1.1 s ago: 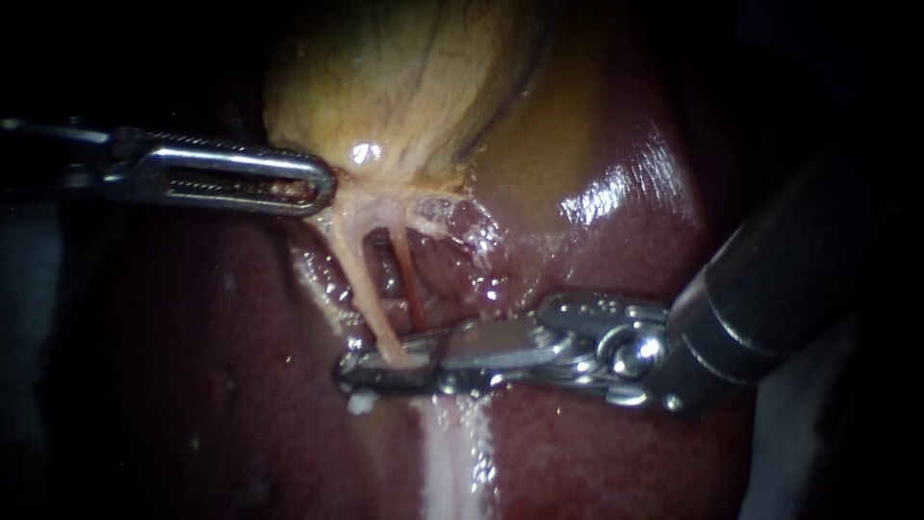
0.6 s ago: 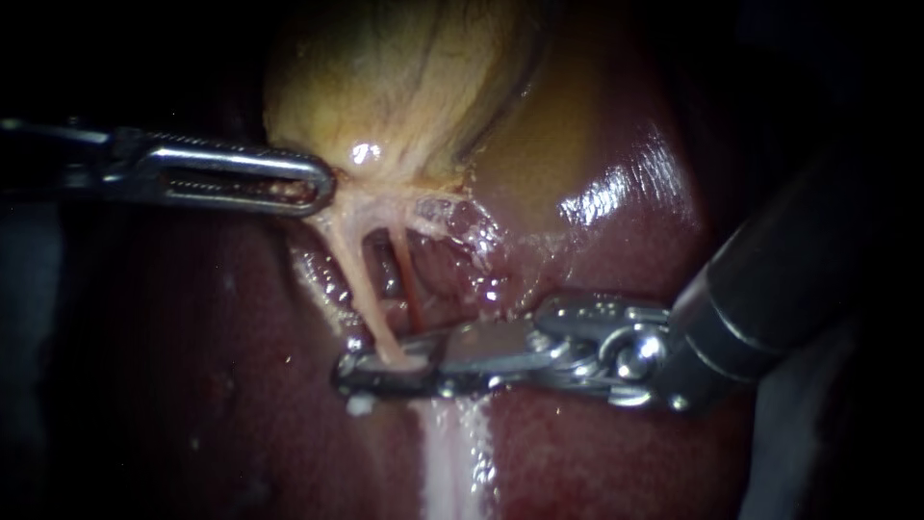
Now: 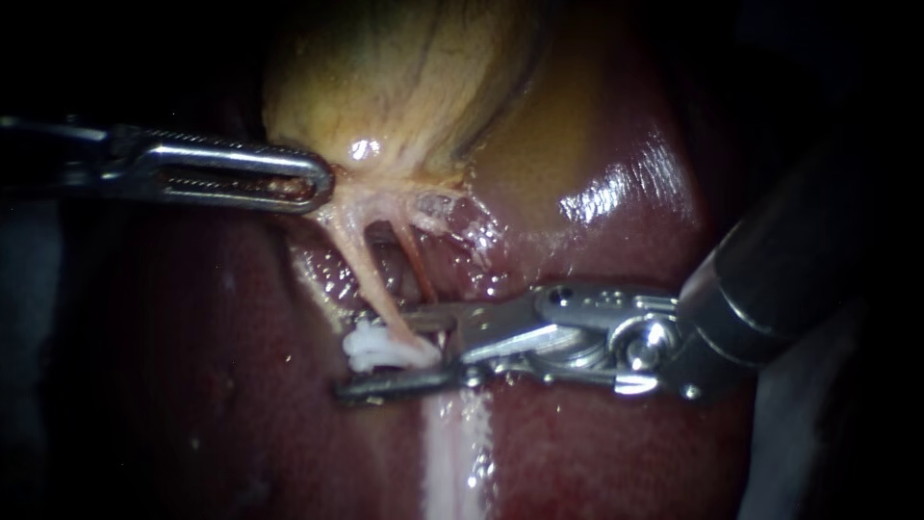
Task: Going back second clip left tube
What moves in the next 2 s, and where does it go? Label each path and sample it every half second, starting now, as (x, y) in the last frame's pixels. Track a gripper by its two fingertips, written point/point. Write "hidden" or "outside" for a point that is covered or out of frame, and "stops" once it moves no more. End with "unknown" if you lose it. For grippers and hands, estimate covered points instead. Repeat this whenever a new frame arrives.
white surgical clip: (391, 347) (388, 345) (389, 346) (397, 354) (409, 364)
yellow-green gallbladder: (400, 87) (400, 87) (401, 87) (408, 88) (418, 95)
left gripper: (333, 179)/(329, 191) (332, 179)/(328, 191) (332, 178)/(328, 190) (346, 182)/(342, 194) (387, 190)/(382, 203)
right gripper: (355, 321)/(338, 393) (396, 311)/(377, 387) (495, 268)/(488, 357) (547, 247)/(548, 343) (558, 247)/(563, 345)

